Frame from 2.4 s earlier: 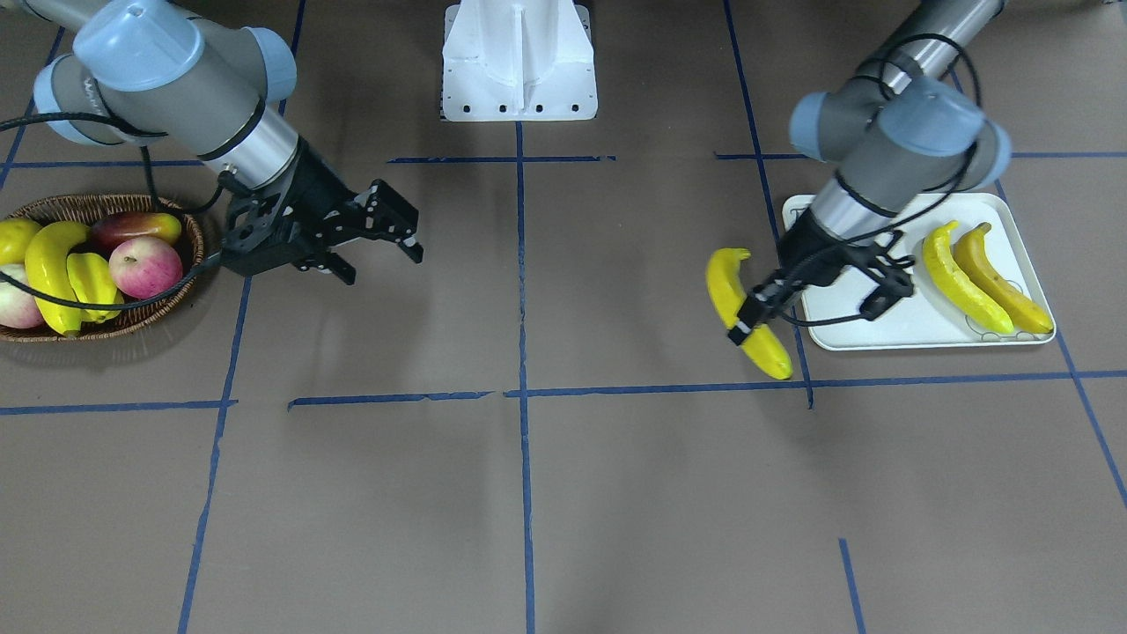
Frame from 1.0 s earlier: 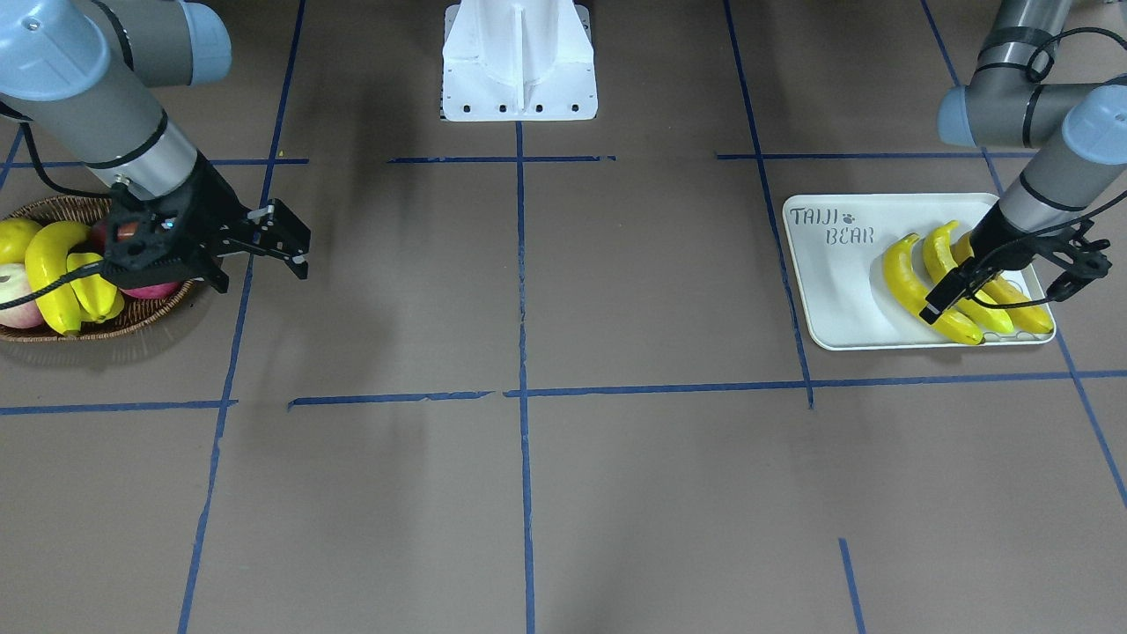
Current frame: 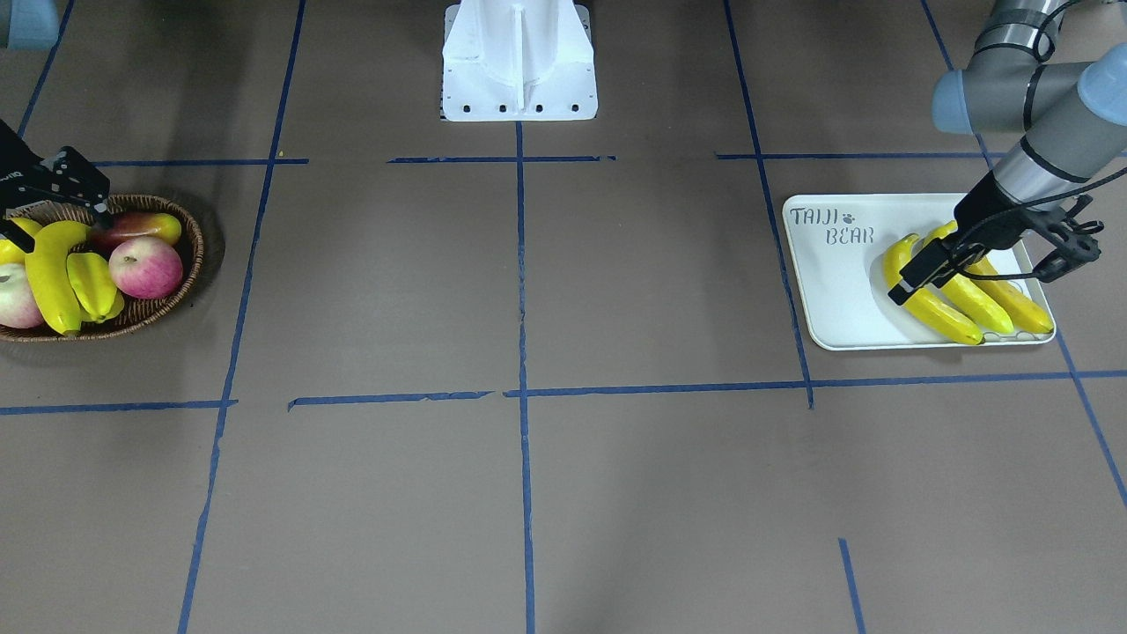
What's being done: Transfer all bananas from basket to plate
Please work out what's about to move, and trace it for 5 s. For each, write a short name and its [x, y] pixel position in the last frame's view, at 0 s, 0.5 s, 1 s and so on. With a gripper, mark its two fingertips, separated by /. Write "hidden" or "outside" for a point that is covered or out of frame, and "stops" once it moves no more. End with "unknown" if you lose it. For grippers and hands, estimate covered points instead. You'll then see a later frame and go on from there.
yellow banana: [53, 275] [53, 275] [53, 275] [54, 274] [58, 273] [62, 272] [67, 273] [72, 275] [189, 286] [309, 298] [410, 295]
robot's left gripper: [930, 286]/[894, 302] [925, 285]/[889, 301] [925, 285]/[888, 301] [924, 286]/[888, 301] [925, 286]/[888, 301] [925, 286]/[888, 301] [923, 286]/[886, 301] [914, 285]/[876, 298] [882, 284]/[843, 286] [820, 289]/[778, 280] [701, 275]/[653, 255]
robot's right gripper: [109, 227]/[37, 248] [89, 239]/[25, 264] [83, 246]/[21, 270] [85, 250]/[23, 273] [82, 256]/[43, 270] [78, 258]/[50, 268] [64, 245]/[37, 256] [83, 258]/[55, 270] [177, 281]/[149, 294] [321, 293]/[293, 306] [455, 269]/[428, 280]

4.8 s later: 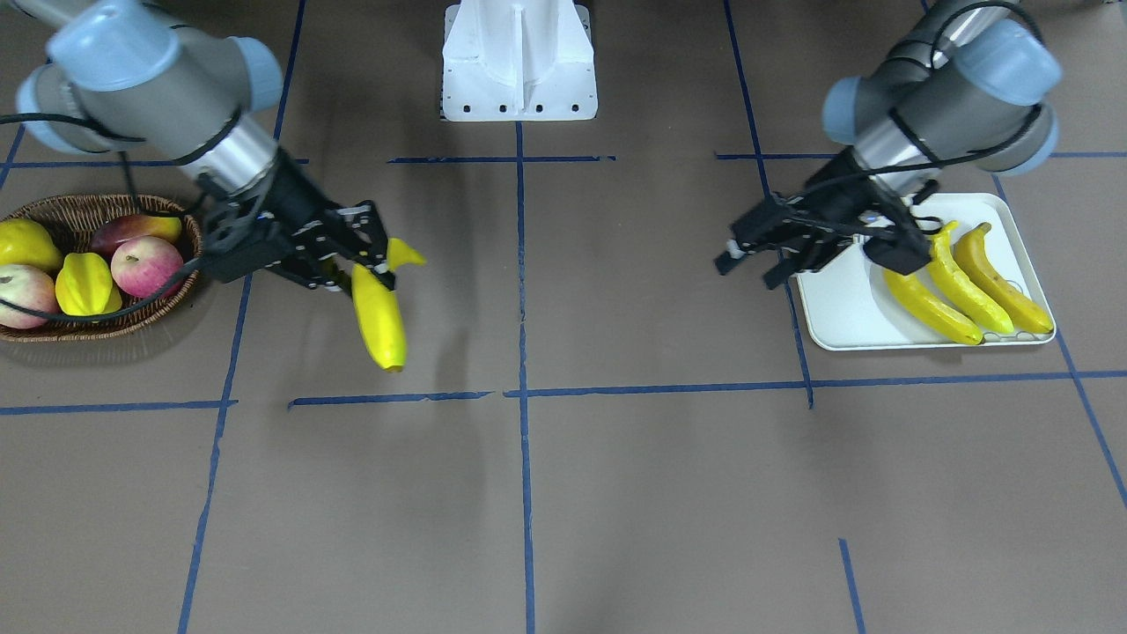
yellow banana: [379, 305] [453, 281] [527, 258] [549, 250] [551, 244] [558, 242] [571, 243] [678, 267] [798, 293] [856, 286] [904, 281]
robot's left gripper: [748, 284]/[703, 268] [645, 267]/[596, 246] [589, 266]/[539, 248] [570, 266]/[525, 252] [553, 266]/[529, 260] [548, 264]/[529, 260] [564, 272]/[545, 269] [679, 313]/[664, 317] [813, 325]/[800, 336] [897, 313]/[884, 328] [919, 302]/[898, 322]
robot's right gripper: [407, 283]/[380, 294] [510, 252]/[483, 263] [556, 230]/[528, 243] [564, 222]/[536, 236] [567, 219]/[538, 233] [581, 205]/[540, 227] [564, 187]/[498, 220] [478, 220]/[411, 241] [381, 264]/[310, 277] [319, 279]/[246, 292] [312, 282]/[237, 295]

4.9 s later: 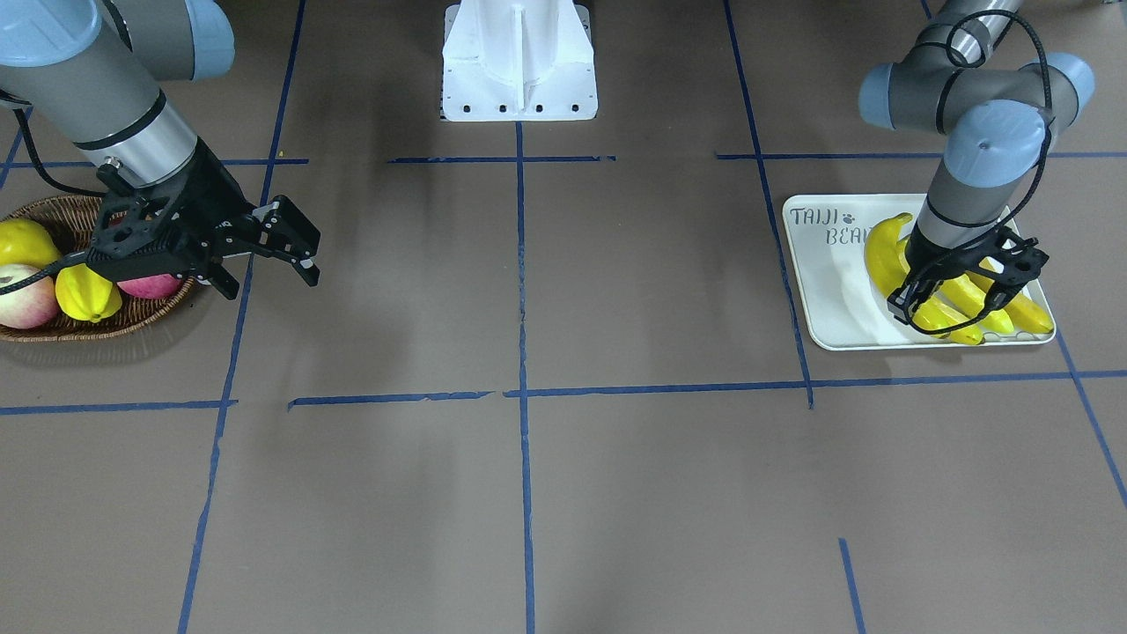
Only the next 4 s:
yellow banana: [905, 280] [895, 284] [884, 288] stops
robot's left gripper: [917, 305]/[900, 321] [934, 284]/[888, 316] [1011, 275]/[949, 291] outside/[1083, 262] outside outside stops
robot's right gripper: [312, 281]/[238, 294] [301, 287]/[227, 300] [216, 302]/[136, 318] [14, 313]/outside outside outside stops

